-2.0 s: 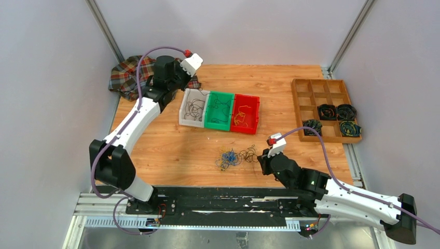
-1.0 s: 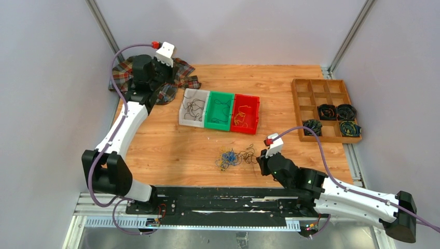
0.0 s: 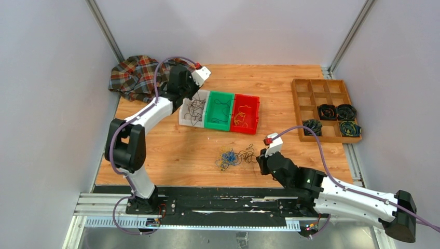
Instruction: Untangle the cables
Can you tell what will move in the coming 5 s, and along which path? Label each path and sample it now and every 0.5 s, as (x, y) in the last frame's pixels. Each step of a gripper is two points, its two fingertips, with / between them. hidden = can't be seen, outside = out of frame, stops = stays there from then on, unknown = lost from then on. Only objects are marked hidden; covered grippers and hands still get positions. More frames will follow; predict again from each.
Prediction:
long dark brown cable: (247, 155) (247, 155) (247, 155) (247, 155) (247, 155) (246, 156) (244, 155) (238, 151) (235, 154) (236, 160) (234, 163)
robot's left gripper: (194, 87)/(194, 87) (197, 89)/(197, 89) (195, 95)/(199, 99) (191, 84)/(200, 99) (190, 120)/(195, 133) (193, 113)/(195, 116) (193, 107)/(197, 113) (194, 96)/(201, 112) (213, 114)/(215, 129) (209, 122)/(210, 141) (196, 106)/(203, 126)
robot's right gripper: (257, 157)/(257, 157) (258, 156)/(258, 156) (259, 155)/(260, 155) (259, 154)/(260, 154) (258, 154)/(259, 154) (256, 155)/(257, 155) (256, 153)/(257, 153) (246, 142)/(246, 142) (224, 131)/(224, 131) (224, 131)/(231, 126) (242, 164)/(253, 160)

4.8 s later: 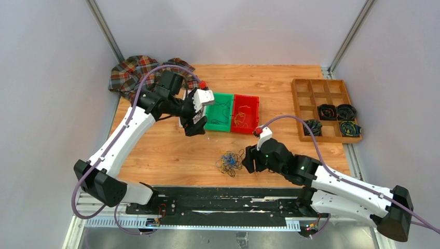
blue cable tangle: (229, 162) (229, 162) (229, 162) (232, 161) (235, 160) (234, 160) (239, 161) hidden hidden (246, 160) (246, 160)
long dark brown cable: (234, 162) (233, 164) (234, 164) (234, 162) (233, 159) (231, 159) (239, 161) hidden hidden (244, 162) (238, 158)
thin yellow cable: (225, 163) (225, 163) (225, 163) (229, 162) (234, 161) (234, 160) hidden hidden hidden (247, 164) (247, 163)
robot's left gripper: (201, 113)/(206, 133) (189, 102)/(198, 123) (189, 106)/(197, 127) (193, 112)/(201, 132) (200, 118)/(205, 139) (198, 131)/(199, 152) (215, 151)/(207, 170) (232, 154)/(220, 169) (234, 154)/(227, 164) (235, 145)/(231, 157) (232, 153)/(231, 154)
robot's right gripper: (242, 161)/(253, 156) (240, 164)/(249, 161) (240, 158)/(241, 158) (249, 149)/(249, 149) (236, 135)/(236, 135) (241, 155)/(250, 149) (238, 153)/(245, 150) (245, 152)/(249, 152) (249, 153)/(252, 153) stops

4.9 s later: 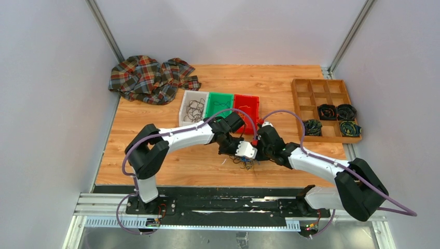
blue cable tangle: (246, 160) (248, 156) (252, 157) (255, 159) (245, 156) (214, 151) (206, 151) (207, 154) (221, 162) (228, 166) (229, 166)
long dark brown cable: (239, 160) (231, 145) (228, 132) (218, 102) (204, 86) (195, 77) (188, 74) (171, 71) hidden (207, 72) (210, 83)
thin yellow cable: (247, 163) (249, 159) (252, 159) (254, 161) (244, 157) (216, 150) (207, 150) (207, 154) (219, 159) (223, 161) (225, 162)
robot's left gripper: (233, 153)/(232, 156) (220, 134)/(220, 134) (198, 98)/(198, 98) (176, 42)/(176, 42) outside (174, 12)/(174, 12) (168, 7)/(169, 8) outside outside (156, 11)/(156, 11) (194, 49)/(194, 49)
robot's right gripper: (251, 155)/(252, 155) (254, 153)/(255, 153) (258, 153)/(259, 153) (261, 158)/(263, 158) (260, 157)/(268, 156) (247, 146)/(259, 139) (202, 142)/(210, 130) (195, 140)/(198, 136) (219, 156)/(222, 154) (230, 152)/(238, 145) (214, 123)/(225, 114)

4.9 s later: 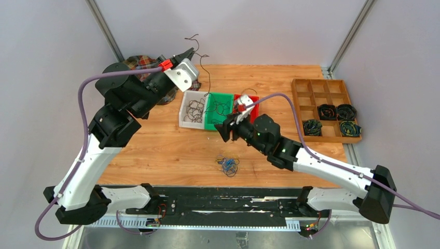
long dark brown cable: (212, 85) (192, 59) hidden (181, 50) (176, 46) (178, 41) (180, 36) (187, 60) (193, 89) (194, 104) (195, 109)
robot's left gripper: (195, 50)/(195, 50) (171, 10)/(172, 10) outside (159, 26)/(159, 26) (177, 38)/(177, 38) (175, 58)/(175, 58) (176, 26)/(176, 26) (183, 43)/(183, 43) (185, 62)/(185, 62) (187, 84)/(187, 84) (191, 102)/(191, 102)
robot's right gripper: (215, 125)/(226, 117) (226, 145)/(238, 136) (239, 151)/(251, 143) (243, 151)/(255, 144) (246, 149)/(258, 143) (251, 149)/(262, 144) (252, 150)/(263, 145) stops

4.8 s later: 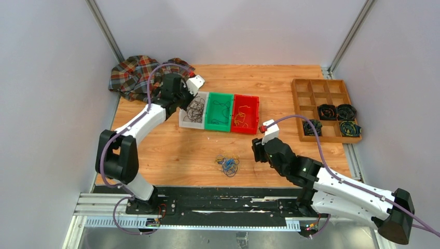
blue cable tangle: (229, 166) (229, 166) (229, 166) (229, 166) (229, 166) (229, 166) (227, 164) (222, 160) (215, 158) (217, 163) (222, 160)
thin yellow cable: (225, 162) (225, 162) (225, 162) (225, 162) (225, 162) (225, 162) (224, 159) (221, 154) (214, 150) (215, 151) (220, 148)
robot's left gripper: (190, 100)/(190, 100) (193, 107)/(196, 110) (183, 87)/(198, 100) (185, 110)/(196, 123) (204, 138)/(209, 151) (220, 144)/(224, 153) (226, 152)/(227, 153) (225, 149)/(225, 149) (220, 145)/(220, 145) (219, 143)/(219, 143) (221, 141)/(221, 141)
robot's right gripper: (253, 146)/(263, 142) (254, 152)/(263, 149) (251, 146)/(262, 143) (250, 144)/(262, 141) (240, 148)/(251, 145) (238, 152)/(248, 150) (245, 152)/(255, 150) (240, 156)/(250, 152) (221, 153)/(232, 143) (216, 149)/(227, 139) (217, 149)/(226, 143)

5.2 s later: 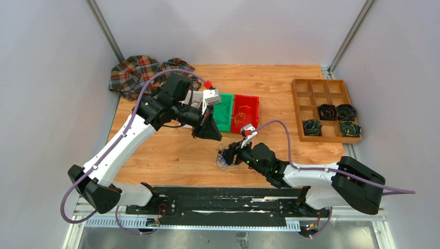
blue cable tangle: (224, 159) (235, 158) (239, 160) (232, 158) (229, 158) (230, 158) (228, 158) stops
thin yellow cable: (223, 147) (217, 126) (208, 124) hidden hidden hidden hidden hidden hidden hidden hidden
robot's left gripper: (222, 139)/(222, 139) (212, 108)/(212, 108) (196, 96)/(196, 96) (188, 134)/(193, 145) (207, 138)/(210, 153) (225, 145)/(227, 152) (224, 149)/(224, 149) (220, 152)/(220, 152) (215, 144)/(215, 154) (222, 144)/(221, 157) (224, 146)/(224, 151)
robot's right gripper: (219, 151)/(228, 146) (232, 161)/(240, 156) (240, 160)/(249, 156) (240, 157)/(248, 153) (233, 158)/(239, 154) (238, 157)/(240, 156) (236, 154)/(243, 151) (229, 154)/(230, 153) (231, 149)/(231, 149) (229, 153)/(229, 152) (228, 153)/(228, 153)

